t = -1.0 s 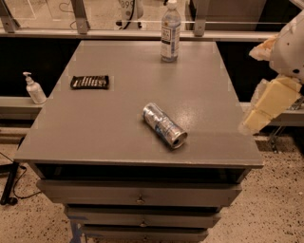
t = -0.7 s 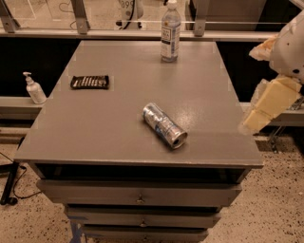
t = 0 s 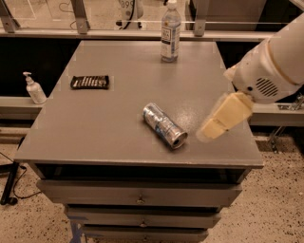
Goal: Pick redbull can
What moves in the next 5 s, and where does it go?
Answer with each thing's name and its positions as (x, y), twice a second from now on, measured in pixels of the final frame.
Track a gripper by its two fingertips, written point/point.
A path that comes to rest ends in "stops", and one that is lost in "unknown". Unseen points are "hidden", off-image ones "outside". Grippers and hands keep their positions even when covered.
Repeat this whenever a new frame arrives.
silver and blue Red Bull can: (165, 126) (165, 126) (165, 126) (165, 126) (166, 124) (171, 119) (183, 109) (187, 95) (191, 81) (199, 66) (199, 52)
robot gripper: (200, 138)/(225, 74) (176, 143)/(203, 84) (153, 149)/(181, 95) (140, 151)/(168, 103) (155, 143)/(174, 112) (171, 135)/(181, 114) (184, 124)/(194, 103) (190, 111)/(199, 89) (196, 97)/(205, 75) (204, 83)/(211, 58) (206, 67)/(209, 42)

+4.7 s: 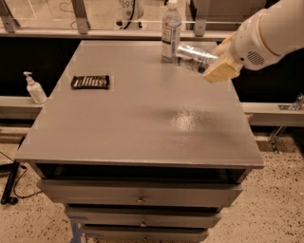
silver and blue Red Bull can: (202, 61) (198, 47) (192, 45) (189, 47) (188, 51) (187, 54) (187, 58) (201, 60) (201, 55) stops
robot gripper: (207, 78)/(213, 53) (205, 62)/(208, 37) (200, 56)/(199, 33) (197, 57)/(195, 36) (195, 60)/(193, 39) (193, 62)/(192, 42) (192, 65)/(190, 45) (191, 79)/(186, 32) (194, 76)/(191, 24) (202, 70)/(203, 20) (216, 66)/(224, 16)

